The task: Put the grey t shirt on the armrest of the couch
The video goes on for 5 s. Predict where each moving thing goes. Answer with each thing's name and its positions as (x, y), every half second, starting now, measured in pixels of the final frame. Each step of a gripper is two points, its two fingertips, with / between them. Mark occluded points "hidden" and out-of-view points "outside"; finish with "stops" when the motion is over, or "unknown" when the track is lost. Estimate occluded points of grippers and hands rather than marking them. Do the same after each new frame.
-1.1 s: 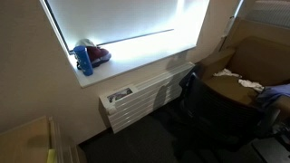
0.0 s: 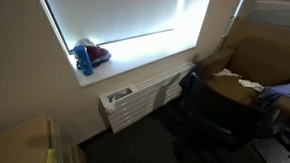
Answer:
gripper: outside outside/(273, 52) (264, 55)/(248, 54) (243, 66)/(230, 64) (223, 78)/(213, 76) (222, 84)/(212, 82) (216, 92)/(207, 91) (215, 94)/(206, 92) (213, 99)/(204, 98) (212, 102)/(206, 101) (209, 102)/(208, 102)

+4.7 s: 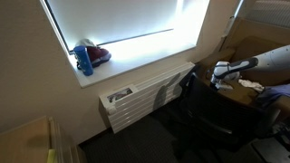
dark grey t-shirt: hidden hidden (210, 100) (212, 96) (214, 94) (221, 92) (240, 89) (257, 89) (265, 93) (269, 97) (269, 99)
gripper: (211, 102)/(207, 102) (209, 101)/(208, 101) (209, 86)/(209, 86) (217, 74)/(217, 74) (224, 72)/(224, 72) (231, 70)/(231, 70) (260, 60)/(260, 60) (284, 63)/(284, 63) outside outside outside

